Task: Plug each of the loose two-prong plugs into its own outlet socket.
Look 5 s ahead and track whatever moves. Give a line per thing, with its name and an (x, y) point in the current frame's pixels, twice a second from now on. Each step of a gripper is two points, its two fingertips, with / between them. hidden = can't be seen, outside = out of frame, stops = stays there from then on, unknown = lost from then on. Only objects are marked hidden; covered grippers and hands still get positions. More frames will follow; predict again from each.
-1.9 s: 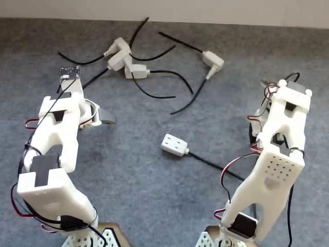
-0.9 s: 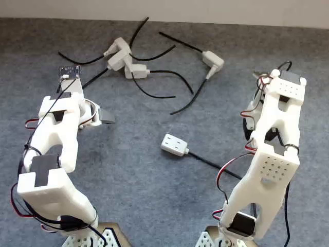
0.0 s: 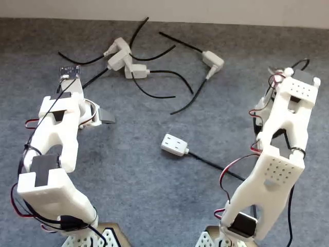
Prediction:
right gripper: (258, 139)/(269, 140) (251, 150)/(268, 153) (253, 151)/(269, 154) (255, 147)/(270, 148) (255, 147)/(269, 148) (254, 150)/(268, 152) (252, 140)/(267, 142) (250, 141)/(266, 143) (252, 146)/(267, 148) (254, 151)/(266, 153) (256, 152)/(264, 154)

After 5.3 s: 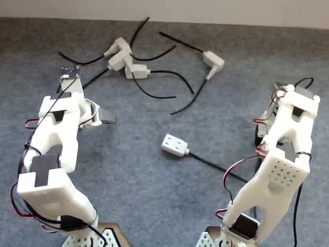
white two-prong plug with black cord: (264, 142) (234, 107) (211, 113) (187, 119) (172, 122) (168, 123) (173, 122) (176, 123) (177, 123) (174, 120) (171, 117)
left gripper: (77, 120)/(116, 121) (77, 120)/(116, 121) (78, 120)/(117, 121) (79, 120)/(118, 121) (84, 116)/(122, 118) (93, 107)/(132, 111) (120, 88)/(161, 93) (136, 80)/(176, 87) (147, 98)/(185, 109) (142, 103)/(180, 114) (131, 93)/(168, 100)
right gripper: (258, 153)/(263, 154) (231, 118)/(235, 118) (210, 123)/(214, 122) (189, 129)/(193, 127) (174, 131)/(178, 129) (168, 129)/(173, 126) (172, 125)/(178, 122) stops

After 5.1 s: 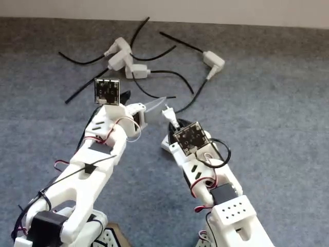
white two-prong plug with black cord: (171, 116) (170, 118) (170, 119) (171, 116) (172, 105) (177, 96) (181, 99) (180, 104) hidden hidden hidden
left gripper: (129, 92)/(166, 98) (130, 95)/(166, 100) (130, 98)/(166, 103) (133, 101)/(167, 108) (140, 105)/(171, 116) (141, 107)/(172, 120) (115, 105)/(150, 107) (91, 104)/(126, 96) stops
right gripper: (174, 126)/(179, 123) (173, 126)/(179, 123) (173, 127)/(179, 124) (173, 123)/(179, 120) (174, 111)/(180, 109) (178, 102)/(184, 100) (183, 105)/(189, 102) (181, 115)/(186, 111) (179, 137)/(181, 133) (175, 146)/(177, 142) (175, 145)/(177, 141)

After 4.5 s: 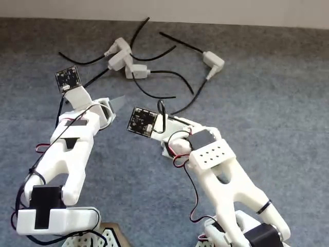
right gripper: (175, 146)/(177, 142) (175, 145)/(177, 141) (178, 140)/(181, 136) (179, 143)/(182, 138) (179, 143)/(184, 134) (176, 147)/(180, 136) (167, 156)/(171, 144) (163, 161)/(166, 148) (165, 163)/(168, 151) (165, 161)/(169, 151) (164, 155)/(167, 147)

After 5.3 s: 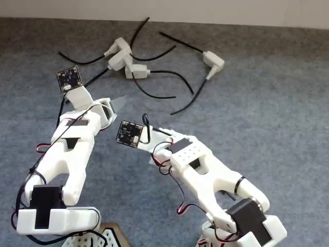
white two-prong plug with black cord: hidden hidden hidden (224, 141) (227, 135) (228, 139) (227, 141) (221, 142) (221, 142) (222, 141) (223, 140)
right gripper: (164, 153)/(167, 147) (165, 151)/(167, 147) (191, 144)/(194, 140) (219, 150)/(222, 148) (227, 145)/(231, 143) (228, 149)/(232, 147) (226, 150)/(231, 149) (219, 152)/(225, 150) (219, 151)/(226, 149) (221, 151)/(227, 149) (222, 150)/(228, 148)

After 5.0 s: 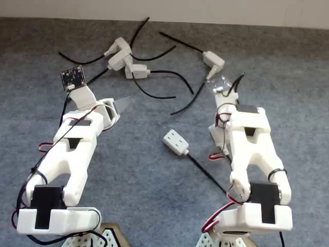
white two-prong plug with black cord: (223, 140) (223, 140) (215, 140) (212, 134) (209, 115) (194, 108) (180, 118) (179, 121) (182, 124) (178, 119) (179, 122)
left gripper: (96, 104)/(130, 96) (96, 104)/(130, 96) (96, 104)/(130, 96) (96, 104)/(130, 96) (96, 104)/(130, 96) (97, 104)/(132, 98) (107, 101)/(144, 99) (126, 91)/(166, 95) (147, 100)/(185, 113) (143, 104)/(182, 118) (139, 97)/(178, 109)
right gripper: (222, 150)/(228, 148) (222, 150)/(228, 148) (214, 151)/(219, 150) (210, 145)/(215, 144) (208, 126)/(213, 125) (194, 117)/(199, 114) (181, 124)/(185, 120) (179, 123)/(184, 119) (181, 122)/(186, 118) (178, 119)/(183, 116) (180, 124)/(186, 120)

